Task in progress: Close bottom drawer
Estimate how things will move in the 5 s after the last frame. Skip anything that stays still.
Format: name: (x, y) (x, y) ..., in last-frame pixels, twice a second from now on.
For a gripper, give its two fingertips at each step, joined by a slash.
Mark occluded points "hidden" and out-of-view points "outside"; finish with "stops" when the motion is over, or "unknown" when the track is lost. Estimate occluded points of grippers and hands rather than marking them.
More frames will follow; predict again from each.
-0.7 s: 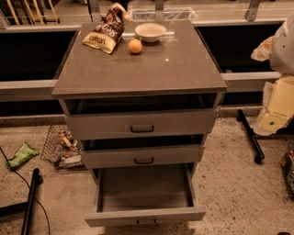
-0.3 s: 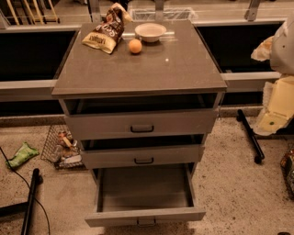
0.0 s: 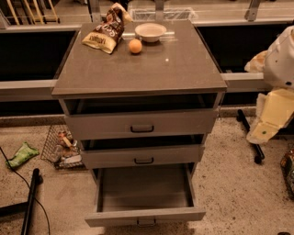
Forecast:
robot gripper with yellow fingers: (245, 69)/(250, 140) (224, 98)/(233, 163) (209, 127)/(216, 186) (199, 147)/(203, 203) (195, 151)/(198, 204) (175, 167)/(179, 214) (164, 179)/(170, 221) (161, 188)/(168, 228) (164, 197)/(170, 233) (169, 207)/(174, 233) (172, 221)/(174, 233)

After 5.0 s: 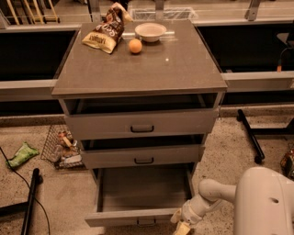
gray drawer with black handle: (145, 197) (145, 195) (144, 192) (144, 191) (144, 191) (144, 191) (144, 190) (144, 189) (144, 184) (144, 180) (144, 179)
robot gripper with yellow fingers: (172, 221)/(174, 233) (174, 216)/(176, 233) (176, 212)/(179, 233) (177, 209)/(181, 233) (176, 208)/(181, 233) (173, 212)/(175, 231) (172, 212)/(174, 226) (173, 207)/(176, 225) (174, 195)/(179, 224) (175, 187)/(179, 217) (173, 187)/(175, 206)

